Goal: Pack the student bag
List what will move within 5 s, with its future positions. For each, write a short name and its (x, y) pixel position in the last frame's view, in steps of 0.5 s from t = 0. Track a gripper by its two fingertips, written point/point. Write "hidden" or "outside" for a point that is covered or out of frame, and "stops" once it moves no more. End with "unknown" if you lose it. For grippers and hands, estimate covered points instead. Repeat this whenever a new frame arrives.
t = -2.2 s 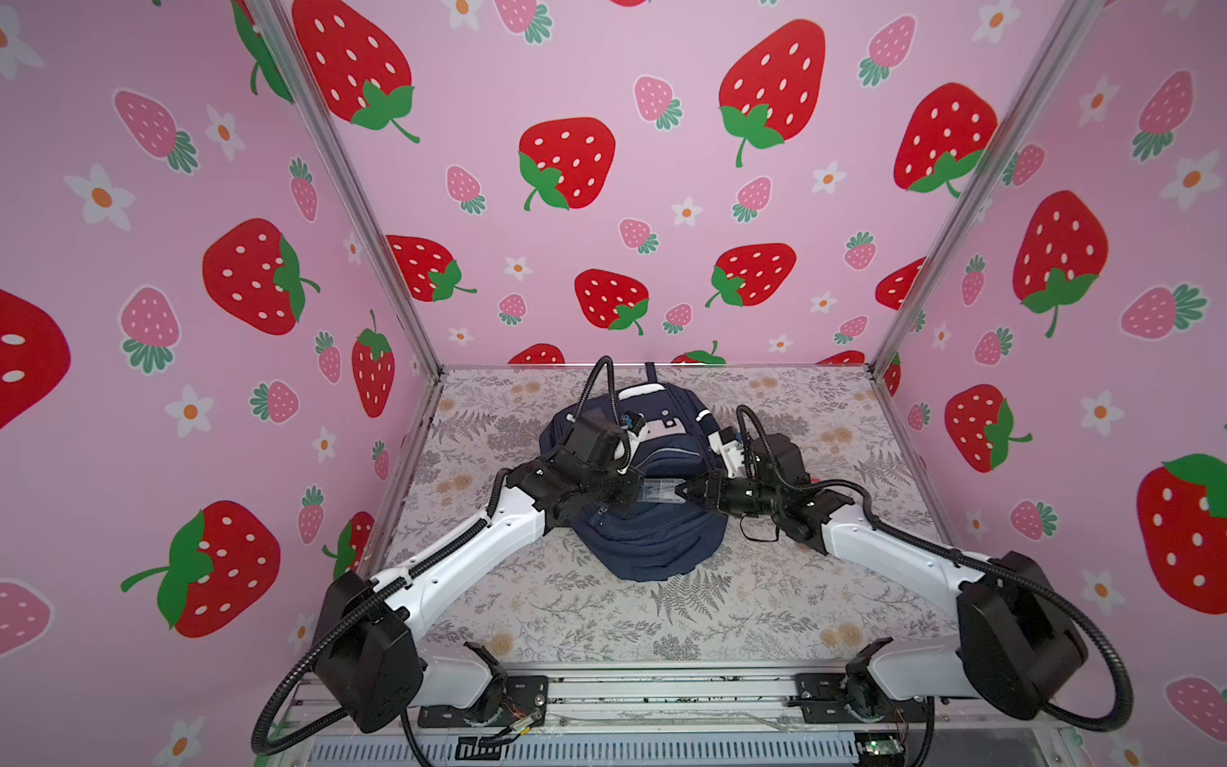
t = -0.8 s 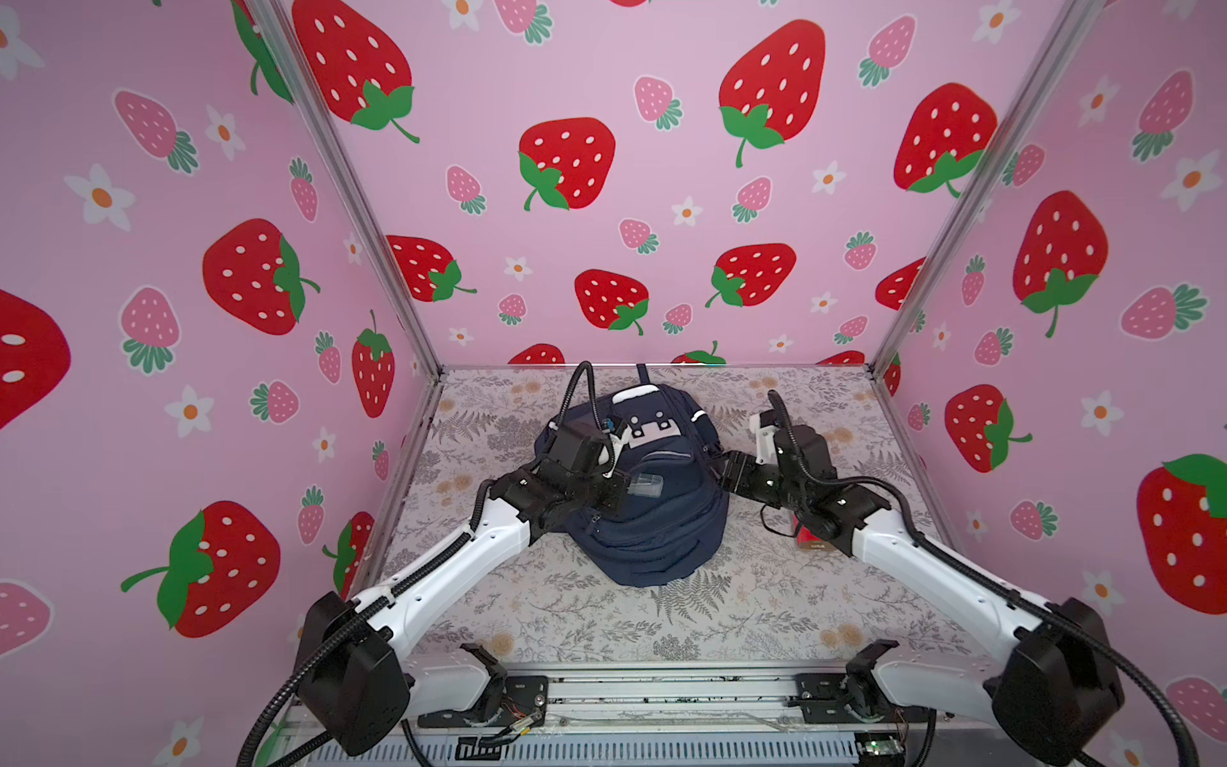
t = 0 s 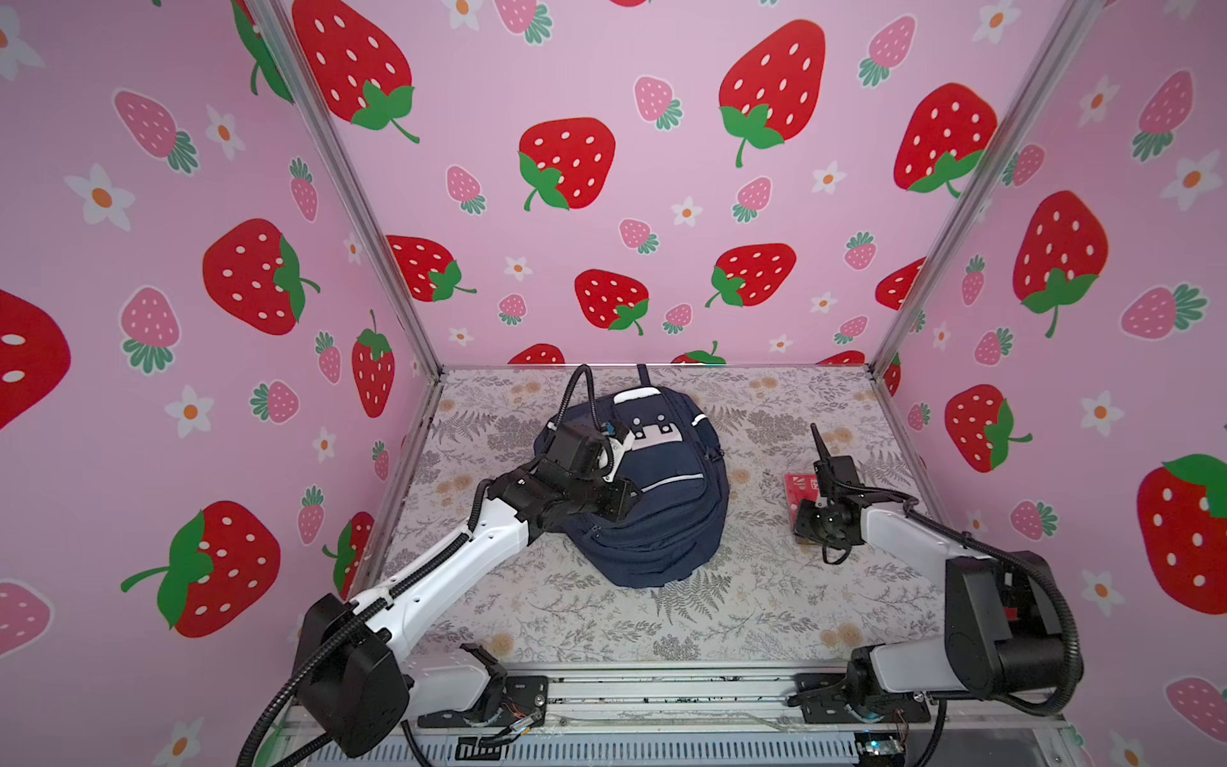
flat red packet: (805, 508) (805, 508) (767, 500) (677, 483) (627, 494) (629, 493) (626, 493) (623, 487) (617, 473) (609, 465) (615, 460)
robot's left gripper: (625, 488)/(641, 494) (613, 483)/(627, 486) (609, 495)/(625, 496) (617, 474)/(634, 469) (597, 469)/(614, 462) (600, 482)/(611, 475) (609, 475)/(610, 475) (597, 470)/(597, 469) (575, 465)/(575, 465) stops
robot's right gripper: (797, 525)/(816, 533) (785, 521)/(801, 525) (786, 520)/(786, 520) (685, 522)/(685, 522) (645, 535)/(645, 535) (643, 534)/(643, 534) (645, 531)/(646, 530) (654, 501)/(691, 486) (666, 485)/(680, 488) (660, 479)/(669, 485) (655, 470)/(656, 472)

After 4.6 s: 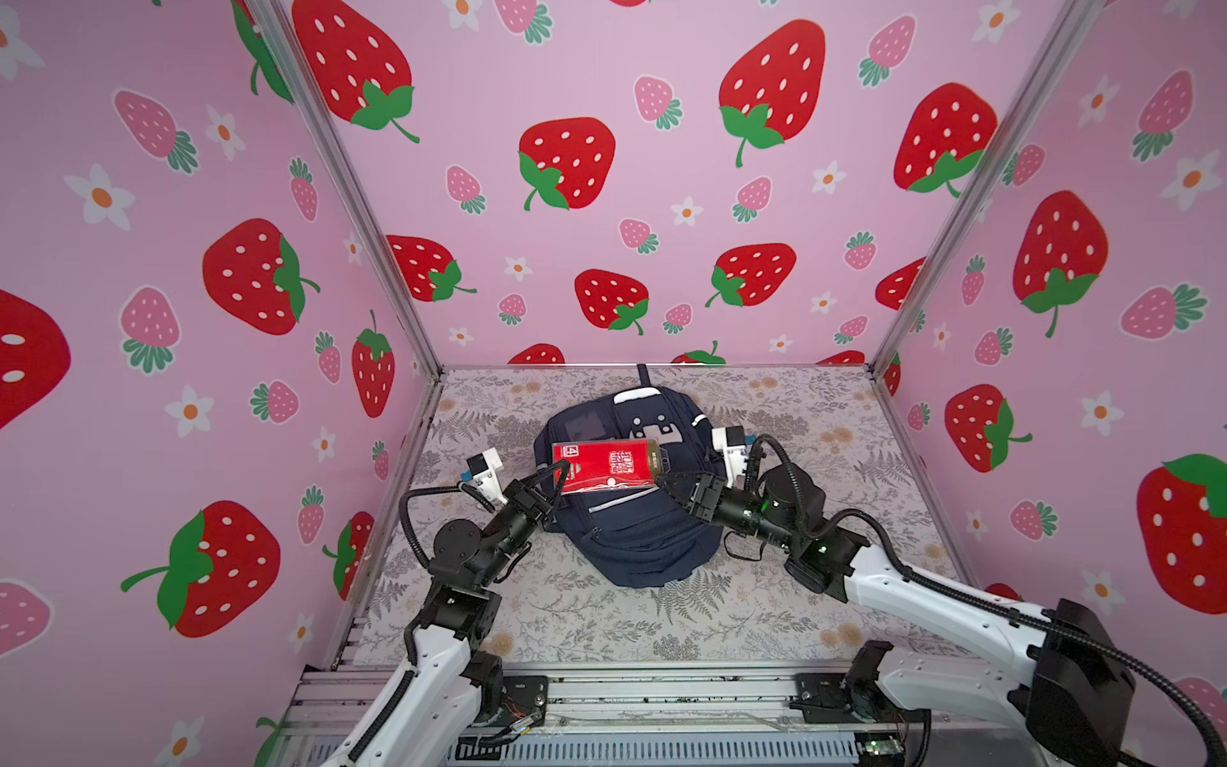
flat red packet: (608, 464) (616, 459) (625, 454) (673, 443) (710, 452) (735, 470) (748, 478) (744, 481) (717, 490) (688, 500) (668, 495)
robot's left gripper: (564, 462)/(564, 462) (568, 461)/(568, 461) (582, 475)/(586, 465) (581, 466)/(597, 459) (585, 485)/(602, 477) (629, 499)/(655, 512) (628, 504)/(648, 523) (638, 505)/(647, 514) (636, 482)/(637, 483) stops
robot's right gripper: (658, 477)/(664, 483) (656, 468)/(656, 468) (664, 461)/(664, 461) (709, 445)/(709, 445) (737, 464)/(737, 464) (771, 481)/(771, 481) (789, 491)/(789, 491) (776, 491)/(776, 491) (751, 505)/(751, 505) (721, 505)/(721, 505) (694, 502)/(694, 502)

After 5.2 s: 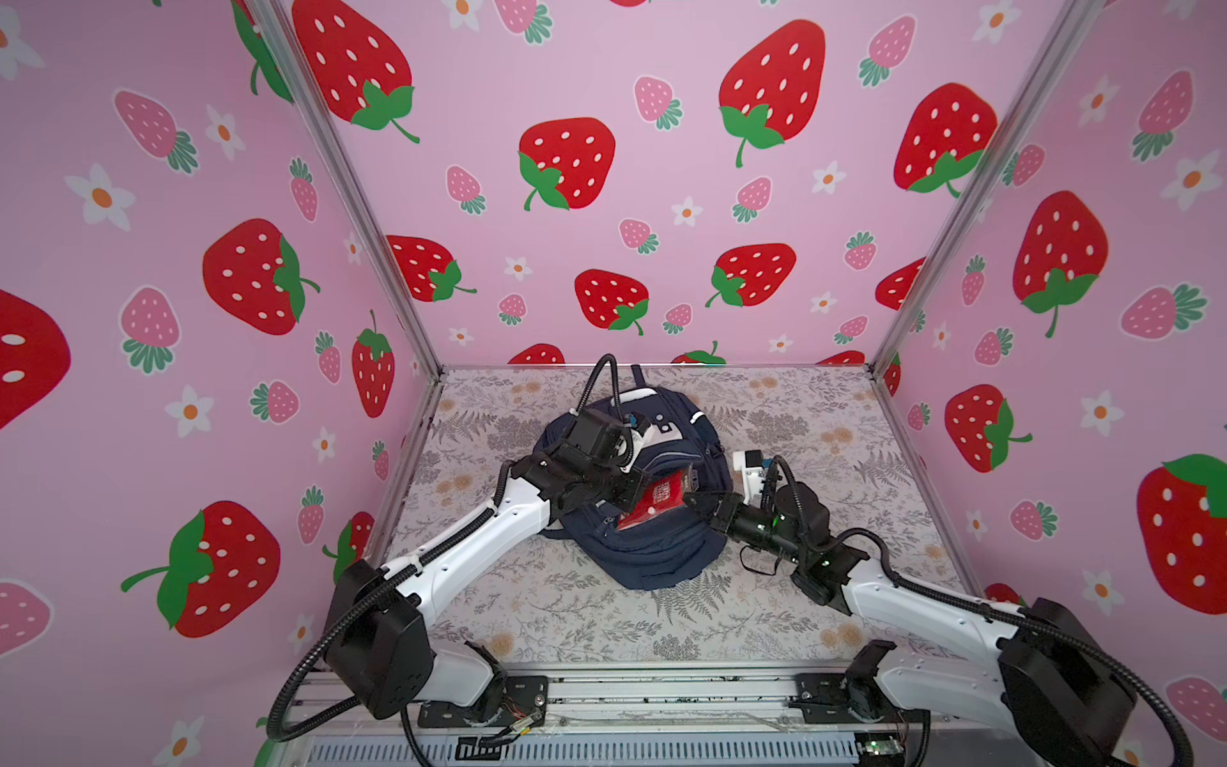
robot's left gripper: (645, 481)/(646, 482) (641, 481)/(642, 481) (638, 482)/(639, 482) (640, 485)/(641, 485) (641, 486)/(642, 486) (641, 486)/(642, 487) (636, 481)/(655, 491) (577, 487)/(599, 484) (578, 510)/(594, 498) (584, 512)/(595, 502) (601, 502)/(603, 501)
robot's right gripper: (684, 498)/(684, 498) (668, 479)/(668, 479) (691, 499)/(691, 499) (672, 481)/(673, 482) (680, 472)/(692, 480) (681, 497)/(686, 499) (690, 517)/(706, 518) (673, 534)/(691, 531) (637, 545)/(656, 540) (613, 548)/(636, 541) (606, 546)/(634, 538)

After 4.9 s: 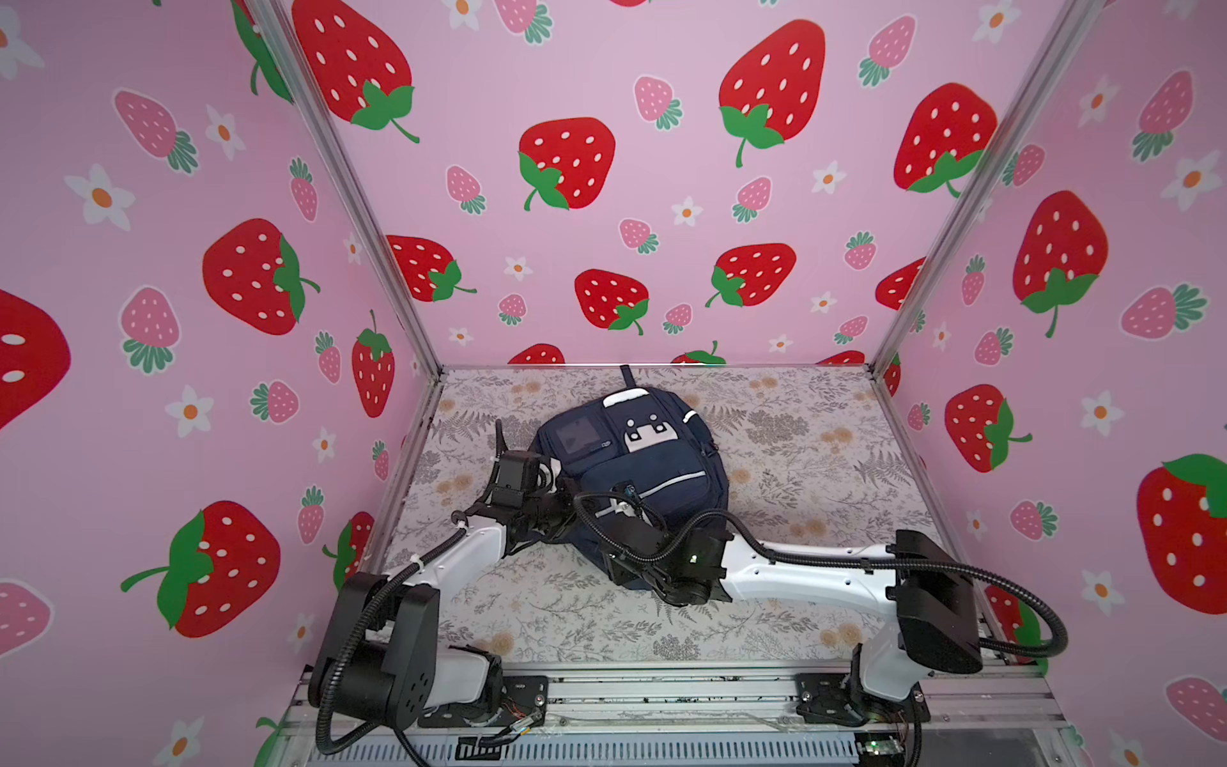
robot's left gripper: (597, 505)/(598, 504) (619, 499)/(620, 498) (622, 500)/(624, 499) (623, 501)/(624, 499) (623, 501)/(624, 499) (624, 500)/(625, 498) (624, 500)/(625, 498) (624, 500)/(625, 498) (624, 500)/(625, 498) (608, 497)/(609, 495) (569, 487)/(575, 478)
robot's right gripper: (604, 546)/(632, 539) (611, 523)/(636, 521) (619, 530)/(638, 528) (625, 531)/(639, 529) (624, 538)/(642, 536) (625, 542)/(641, 541) (633, 540)/(638, 539) (635, 541)/(636, 541) (665, 537)/(666, 537) (712, 517)/(713, 517) (655, 547)/(656, 546)

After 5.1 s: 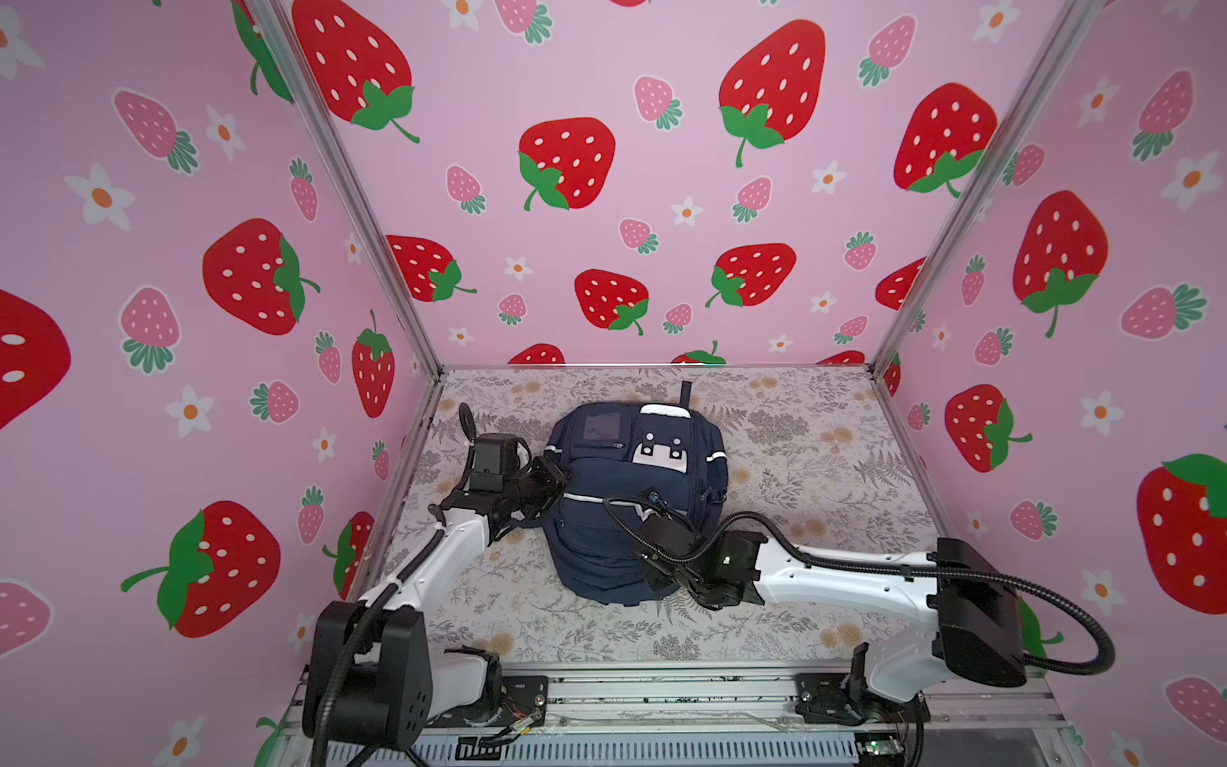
navy blue backpack: (631, 499) (631, 501) (632, 502) (636, 500) (644, 499) (642, 489) (656, 497) (650, 498) stops
robot's left gripper: (565, 487)/(576, 472) (593, 528)/(611, 508) (600, 537)/(615, 517) (606, 516)/(607, 515) (613, 511)/(614, 511) (626, 503)/(627, 503) (627, 510)/(628, 509) (623, 512)/(624, 511) (611, 533)/(629, 527) (557, 446)/(599, 448) (455, 487)/(502, 473)
robot's right gripper: (647, 550)/(649, 549) (637, 550)/(638, 549) (637, 550)/(638, 549) (659, 543)/(660, 542) (712, 514)/(713, 514) (719, 489)/(720, 489) (731, 498)/(732, 498) (723, 490)/(724, 490) (758, 457)/(789, 470) (799, 430)/(843, 445) (852, 481)/(901, 507)

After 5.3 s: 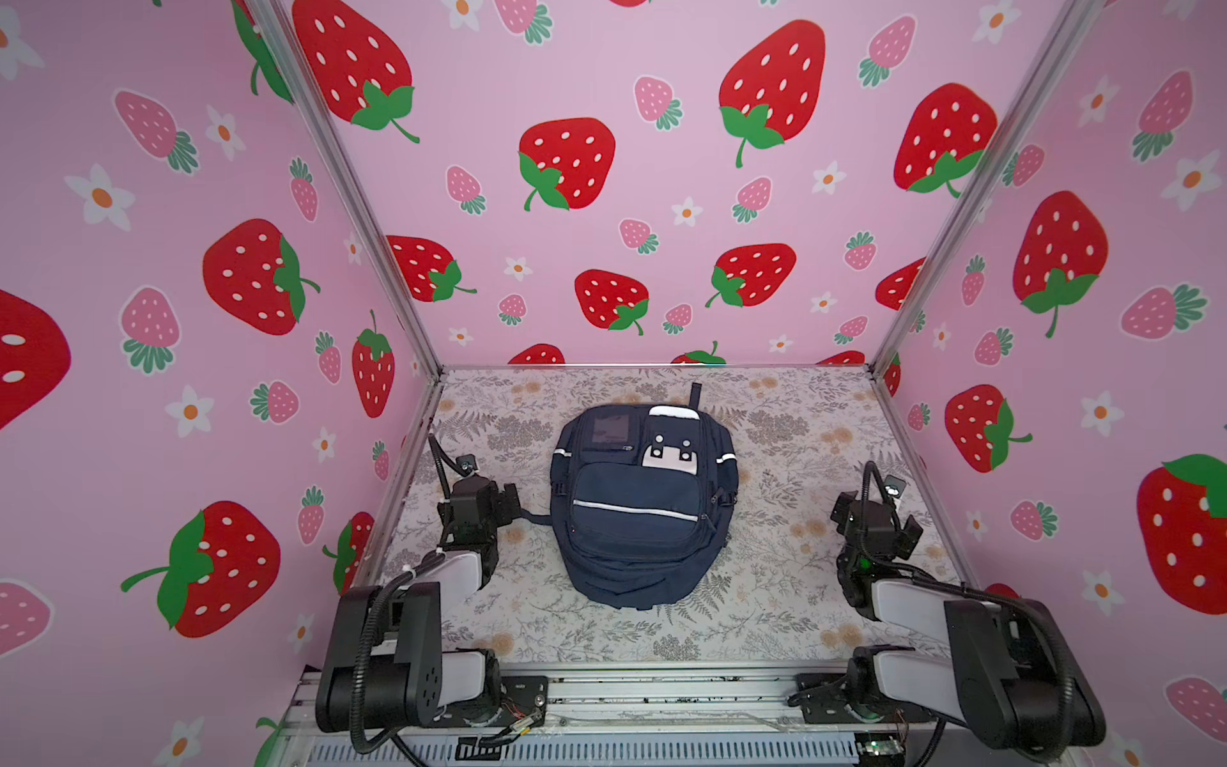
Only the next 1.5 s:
robot's left gripper: (457, 499)/(503, 488) (492, 479)/(535, 475) stops
robot's right gripper: (858, 491)/(906, 516) (812, 464)/(858, 470) stops

